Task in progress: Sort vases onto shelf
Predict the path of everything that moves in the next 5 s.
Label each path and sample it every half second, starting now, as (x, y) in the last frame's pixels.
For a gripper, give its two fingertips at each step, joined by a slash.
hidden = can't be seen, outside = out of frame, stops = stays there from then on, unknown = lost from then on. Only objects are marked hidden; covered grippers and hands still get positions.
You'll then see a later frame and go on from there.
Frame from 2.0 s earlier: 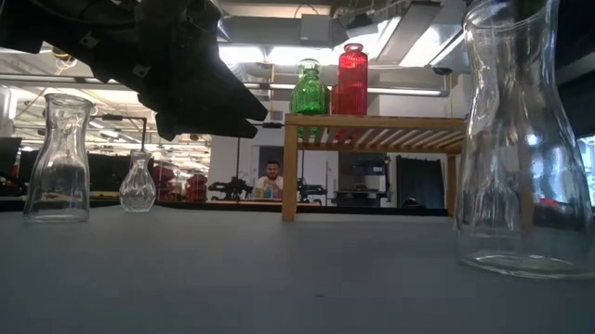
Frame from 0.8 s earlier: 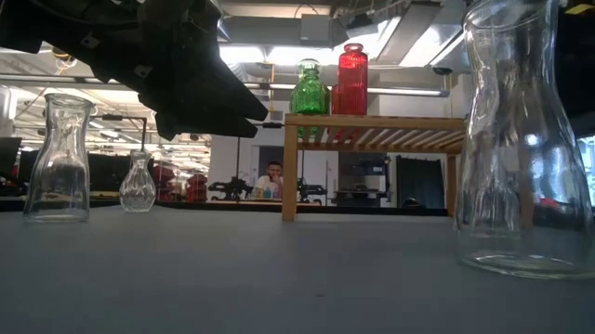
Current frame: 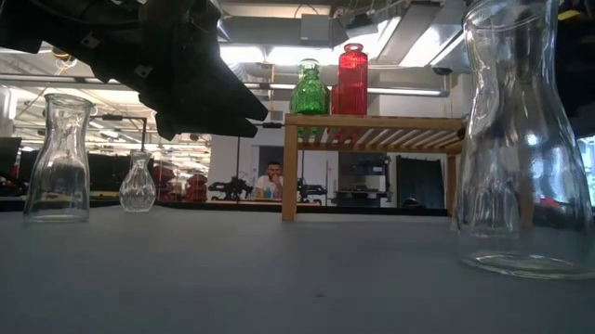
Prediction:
small clear glass vase: (476, 174) (472, 173) (469, 145) (461, 79) (450, 57) (440, 35) (415, 61) (390, 87) (375, 105) stops
robot's right gripper: (471, 128)/(458, 134) (464, 128)/(457, 131) (460, 102)/(452, 107) (452, 16)/(445, 25) outside (429, 8)/(431, 12) (391, 50)/(395, 53) (371, 86)/(375, 88) (367, 85)/(372, 87) (364, 90)/(369, 92) (369, 71)/(379, 75)

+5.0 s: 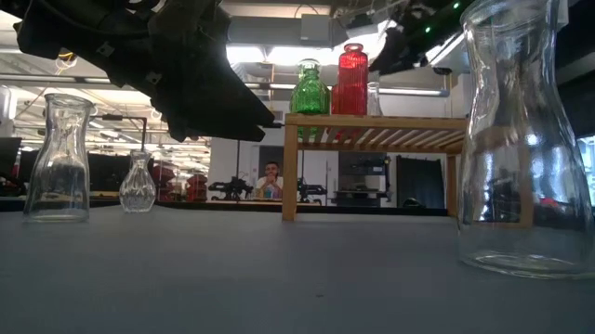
clear glass carafe vase: (522, 137) (522, 137) (522, 137) (522, 137) (522, 137) (522, 137) (522, 137) (522, 137) (522, 137) (518, 137) (509, 135)
robot's left gripper: (265, 137)/(273, 123) (265, 137)/(273, 123) (265, 137)/(273, 123) (265, 137)/(273, 123) (267, 136)/(277, 124) (277, 124)/(286, 107) (269, 96)/(273, 71) (248, 69)/(247, 35) (254, 71)/(253, 31) stops
robot's right gripper: (369, 71)/(379, 75) (410, 28)/(416, 38) outside/(449, 19) outside/(455, 16) (475, 16)/(459, 45) (477, 13)/(451, 44) outside/(469, 32) outside/(525, 54) outside/(517, 57) (520, 67)/(469, 99) (497, 70)/(473, 86)

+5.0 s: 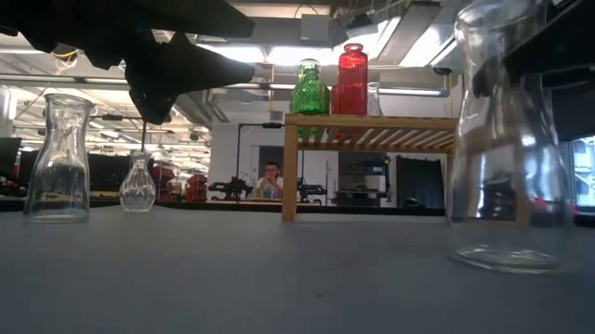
clear glass carafe vase: (509, 135) (491, 42) (458, 6) (425, 16) (397, 62) (384, 89) (380, 93) stops
robot's left gripper: (255, 73)/(254, 33) (255, 73)/(254, 33) (256, 74)/(256, 34) (260, 78)/(262, 41) (259, 79)/(260, 42) (257, 78)/(258, 40) (257, 78)/(258, 40) (257, 77)/(258, 40) (257, 78)/(258, 40) (281, 64)/(285, 31) (216, 0)/outside
robot's right gripper: (497, 70)/(473, 86) outside/(472, 8) outside outside/(430, 1) (391, 50)/(395, 55) (379, 74)/(383, 78) (375, 77)/(379, 81) (375, 71)/(384, 78) (399, 41)/(407, 52) (436, 15)/(429, 35) (475, 0)/(451, 29)

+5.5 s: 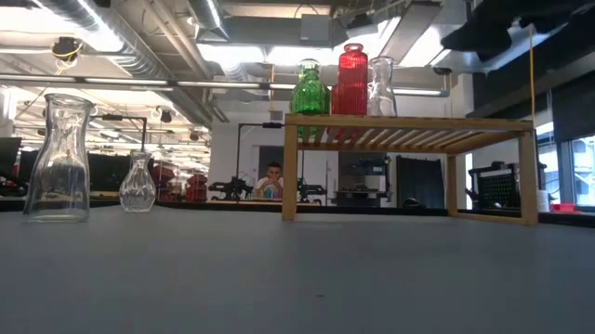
clear glass carafe vase: (61, 159) (61, 159) (61, 158) (74, 151) (148, 120) (247, 94) (301, 106) (314, 140) (321, 147) stops
robot's left gripper: (105, 6)/outside (80, 37)/(92, 29) (71, 94)/(81, 95) (75, 129)/(83, 131) (121, 111)/(122, 111) (249, 41)/(250, 39) (278, 68)/(279, 66) (309, 85)/(314, 80) (327, 66)/(337, 51) (312, 8)/outside (212, 5)/outside
robot's right gripper: (477, 10)/(445, 43) (463, 27)/(436, 54) (462, 27)/(435, 54) (462, 27)/(435, 54) (461, 27)/(435, 53) (456, 29)/(433, 54) (457, 29)/(433, 54) (455, 30)/(432, 55) (447, 30)/(429, 53) (453, 27)/(431, 53) (441, 35)/(412, 63)

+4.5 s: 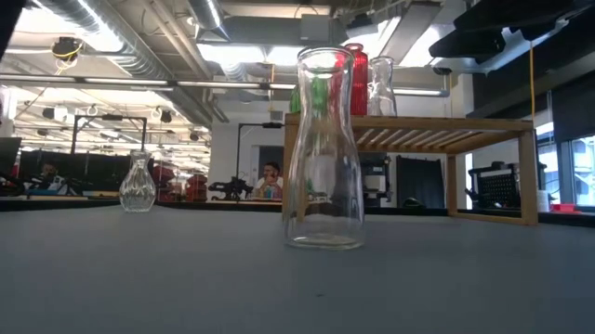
clear glass carafe vase: (324, 149) (324, 149) (324, 149) (324, 149) (333, 128) (353, 75) (374, 22) (414, 2) (430, 0) (427, 3) (424, 6)
robot's left gripper: (312, 8)/outside (212, 5)/outside (256, 95)/(260, 84) (254, 106)/(257, 96) (251, 105)/(253, 95) (247, 101)/(249, 91) (245, 101)/(246, 90) (254, 107)/(256, 96) (264, 114)/(268, 104) stops
robot's right gripper: (453, 27)/(431, 53) (441, 35)/(412, 63) (390, 60)/(369, 89) (339, 95)/(333, 118) (298, 109)/(304, 125) (306, 90)/(307, 100) outside/(354, 10) outside outside outside outside

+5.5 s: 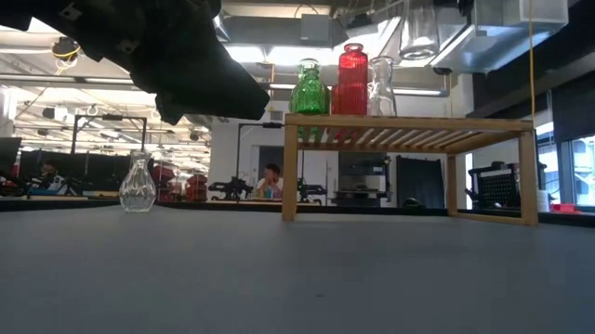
clear glass carafe vase: (420, 9) (417, 26) (408, 47) (404, 58) (400, 67) (397, 76) (397, 82) stops
robot's left gripper: (265, 114)/(268, 104) (265, 114)/(268, 104) (264, 114)/(268, 104) (264, 114)/(268, 104) (265, 113)/(268, 103) (263, 112)/(267, 102) (263, 112)/(267, 102) (263, 112)/(267, 102) (264, 111)/(268, 100) (261, 106)/(264, 95) (268, 98)/(271, 90)
robot's right gripper: outside/(408, 3) (404, 10)/(406, 19) (387, 34)/(391, 40) (390, 34)/(394, 40) (382, 45)/(387, 51) (382, 61)/(387, 66) (379, 70)/(388, 75) (379, 64)/(392, 70) (393, 38)/(404, 47) outside/(451, 19) outside/(531, 23)

